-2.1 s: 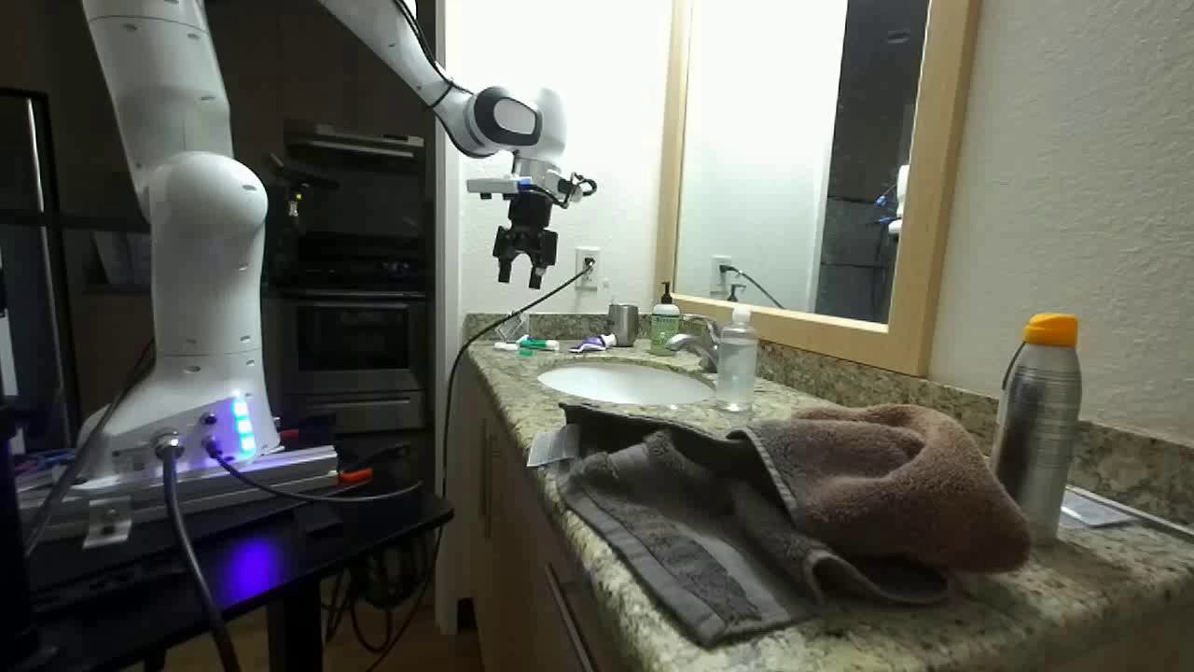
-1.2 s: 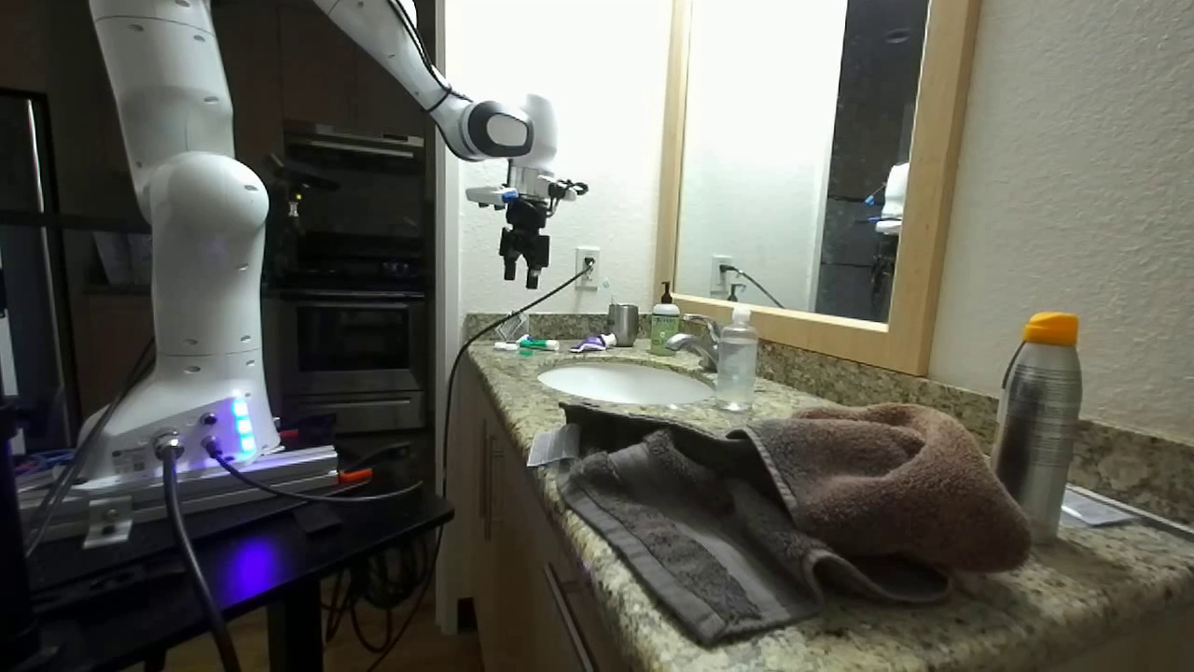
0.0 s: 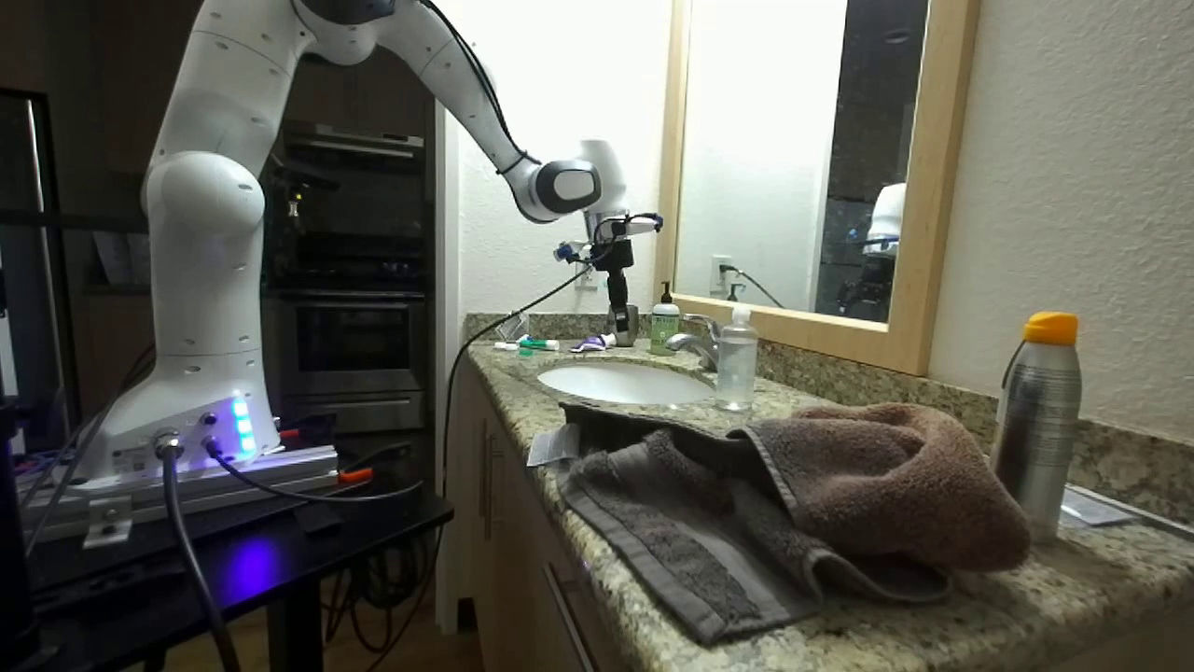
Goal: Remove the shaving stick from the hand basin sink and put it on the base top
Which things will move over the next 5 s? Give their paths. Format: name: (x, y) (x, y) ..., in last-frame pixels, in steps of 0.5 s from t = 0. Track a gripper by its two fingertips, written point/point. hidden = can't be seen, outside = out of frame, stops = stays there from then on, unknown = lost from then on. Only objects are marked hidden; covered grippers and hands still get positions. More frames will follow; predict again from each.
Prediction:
gripper: (624, 331)/(623, 323) (620, 340)/(626, 329) (633, 355)/(652, 338) (631, 357)/(651, 341) (624, 377)/(653, 365) (637, 376)/(671, 370) (647, 383)/(679, 375) (638, 411)/(672, 400) (637, 413)/(672, 403) (625, 422)/(660, 418) (636, 414)/(672, 413)

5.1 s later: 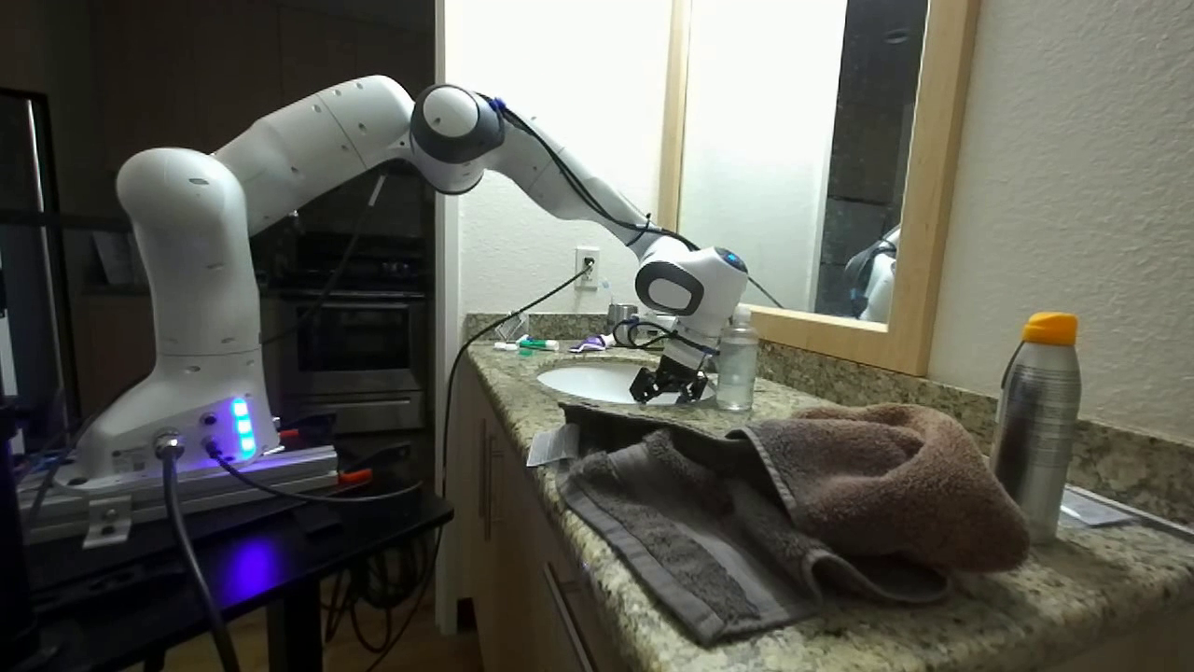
gripper: (637, 417)/(672, 415) (640, 430)/(676, 427) (637, 434)/(674, 433) (636, 447)/(673, 447) (646, 444)/(683, 443) (645, 444)/(681, 443) (636, 447)/(673, 450) (628, 443)/(664, 446) (626, 441)/(659, 444) (639, 442)/(657, 443) (648, 444)/(654, 444)

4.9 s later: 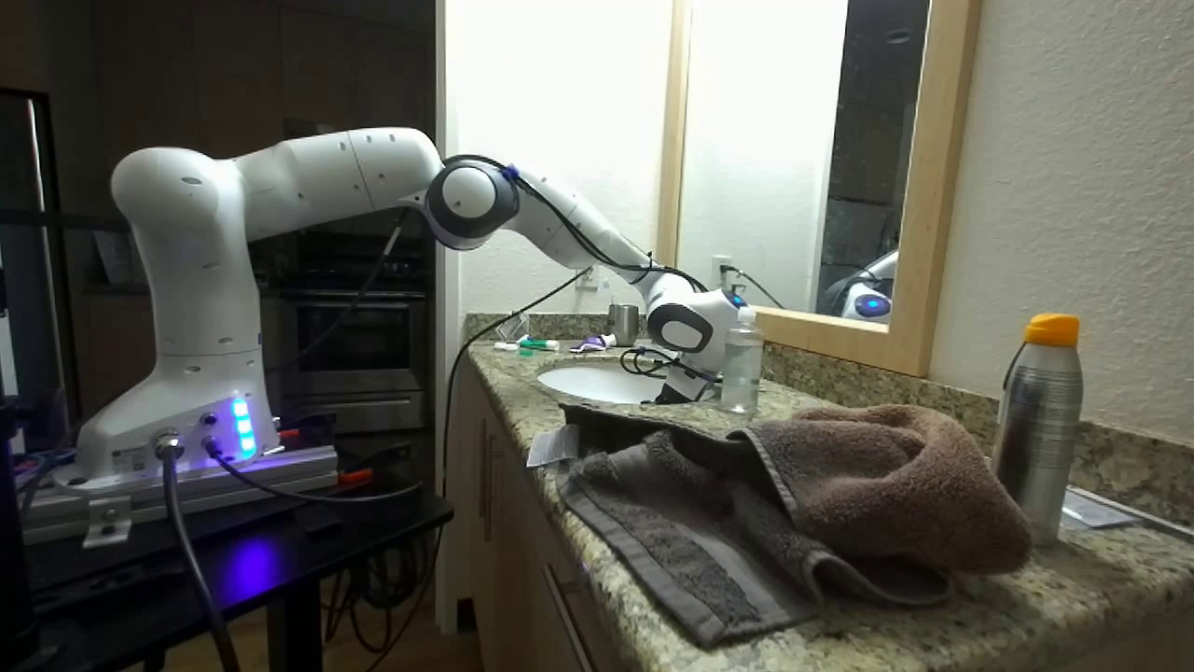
dark blue shaving razor: hidden hidden hidden hidden hidden (649, 331) (636, 301) (656, 327) (681, 355) (699, 386) (695, 403)
gripper: (648, 444)/(653, 444) (658, 444)/(664, 444) (668, 431)/(674, 431) (672, 436)/(677, 435) (670, 396)/(675, 394) (650, 339)/(655, 338) (615, 274)/(622, 274) (631, 306)/(639, 306) (680, 365)/(689, 364) (697, 392)/(707, 392) (695, 406)/(713, 409)

